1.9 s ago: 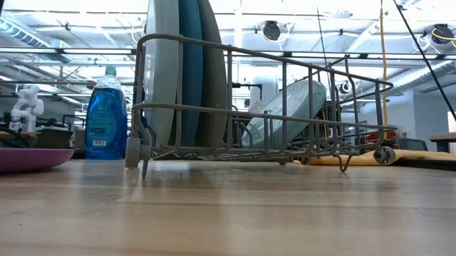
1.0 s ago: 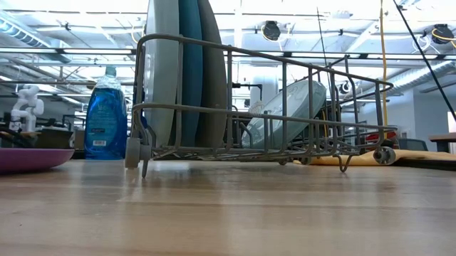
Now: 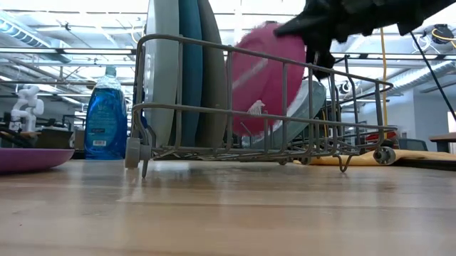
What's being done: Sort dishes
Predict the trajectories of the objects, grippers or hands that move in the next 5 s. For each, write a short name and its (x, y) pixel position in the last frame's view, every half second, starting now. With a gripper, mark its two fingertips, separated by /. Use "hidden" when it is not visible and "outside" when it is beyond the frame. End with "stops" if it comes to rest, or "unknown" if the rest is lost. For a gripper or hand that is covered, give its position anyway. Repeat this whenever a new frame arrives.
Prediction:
pink plate: (266, 80) (262, 95) (253, 101) (247, 102) (246, 102) (249, 107) (259, 116) (264, 121) stops
grey wire dish rack: (258, 109) (256, 109) (255, 110) (255, 110) (255, 110) (254, 112) (251, 115) stops
large off-white plate: (161, 65) (163, 66) (165, 67) (166, 68) (166, 68) (167, 69) (170, 71) stops
large teal plate: (185, 67) (186, 68) (187, 69) (187, 69) (187, 69) (188, 70) (190, 72) stops
robot's left gripper: outside outside outside outside outside outside outside outside outside outside/(5, 22) (23, 109)/(21, 118)
robot's right gripper: (272, 31)/(272, 32) (265, 60)/(265, 61) (264, 53)/(267, 65) (253, 3)/(254, 21) (231, 20)/(232, 27) (236, 63)/(241, 55) (265, 63)/(269, 54) outside outside outside outside

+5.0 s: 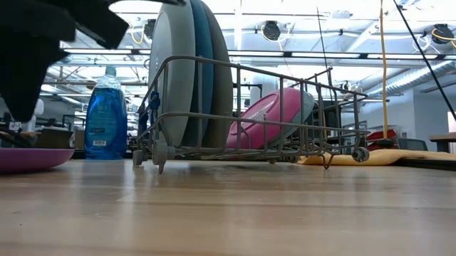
purple plate: (10, 159) (10, 159) (11, 154) (13, 146) (57, 37) hidden hidden hidden hidden hidden hidden
robot's left gripper: (23, 109)/(21, 118) outside outside outside (85, 10)/(85, 10) outside outside outside outside outside outside

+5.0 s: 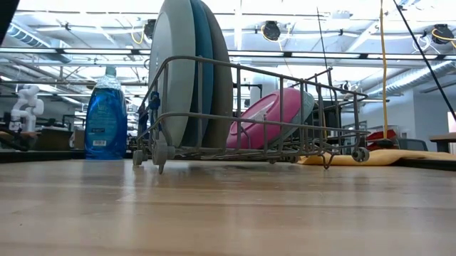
purple plate: hidden hidden hidden hidden (267, 18) (247, 81) (243, 85) (242, 84) (242, 94) (239, 101) (234, 102)
robot's right gripper: outside outside outside outside outside (247, 57)/(248, 60) (242, 67)/(243, 69) (242, 59)/(243, 62) (241, 69)/(242, 72) (235, 82)/(238, 85) (231, 73)/(239, 83)

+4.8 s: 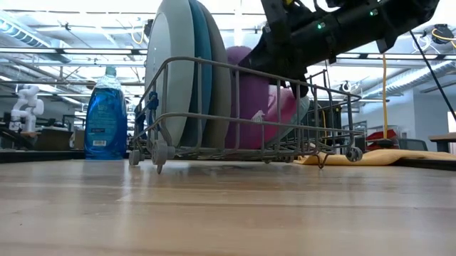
pink plate: (262, 121) (262, 121) (262, 121) (258, 122) (255, 123) (251, 124) (250, 124) stops
purple plate: (240, 100) (224, 105) (224, 105) (225, 108) (226, 112) (227, 115) (214, 113) (208, 113) (208, 113) (209, 113) (215, 116)
grey wire dish rack: (244, 117) (244, 117) (244, 117) (241, 119) (237, 122) (234, 124) stops
large off-white plate: (170, 73) (170, 73) (170, 73) (168, 78) (167, 83) (166, 88) stops
large teal plate: (189, 75) (189, 75) (189, 75) (186, 79) (183, 84) (180, 89) stops
large taupe plate: (207, 78) (207, 78) (207, 78) (203, 83) (199, 88) (195, 92) stops
small pale green plate: (276, 122) (276, 122) (276, 122) (271, 123) (266, 124) (261, 125) stops
robot's right gripper: (232, 72)/(236, 78) (227, 60)/(236, 73) (223, 34)/(231, 44) (213, 49)/(214, 50) (218, 58)/(218, 58) (244, 86)/(244, 86) (236, 67)/(236, 67) (216, 52)/(216, 52) (197, 50)/(197, 50) (195, 75)/(195, 75) (219, 85)/(219, 85)

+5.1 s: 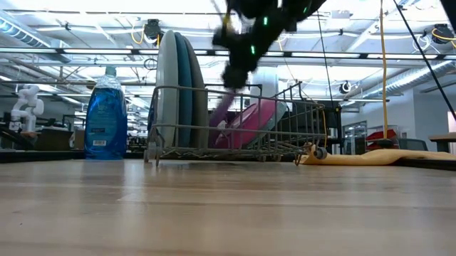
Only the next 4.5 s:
purple plate: (217, 117) (229, 124) stops
robot's left gripper: outside outside outside outside outside outside (110, 7)/(110, 7) (96, 33)/(96, 33) (96, 53)/(96, 53) (101, 65)/(101, 65)
robot's right gripper: (224, 88)/(224, 88) (223, 82)/(223, 82) outside outside outside outside (371, 14)/(371, 14) (374, 27)/(374, 27) (378, 41)/(378, 41) (378, 49)/(378, 49)

